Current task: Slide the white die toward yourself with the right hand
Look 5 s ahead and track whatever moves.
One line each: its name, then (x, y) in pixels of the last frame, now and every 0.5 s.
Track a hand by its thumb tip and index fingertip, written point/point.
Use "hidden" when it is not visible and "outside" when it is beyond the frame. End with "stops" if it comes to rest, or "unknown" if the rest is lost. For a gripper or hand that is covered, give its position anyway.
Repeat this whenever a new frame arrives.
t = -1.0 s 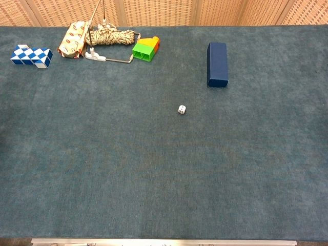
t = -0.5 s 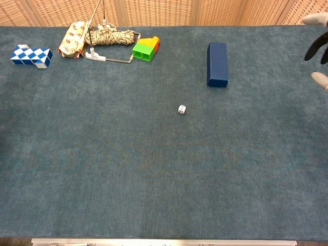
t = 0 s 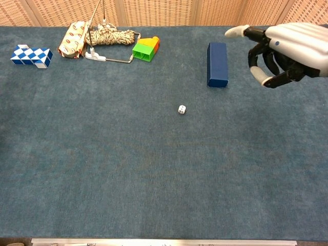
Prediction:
white die: (182, 109) (182, 109) (182, 109) (182, 109) (181, 113) (178, 120) (177, 120) (177, 123) (178, 129) stops
five-fingered robot hand: (252, 69)/(225, 35) (207, 80)/(181, 72) (198, 97)/(179, 94) (199, 103)/(183, 101) (199, 110)/(182, 108) (196, 118)/(177, 116) (198, 115)/(179, 113) (195, 120)/(176, 118) (199, 125)/(177, 123) (239, 85)/(214, 74) outside

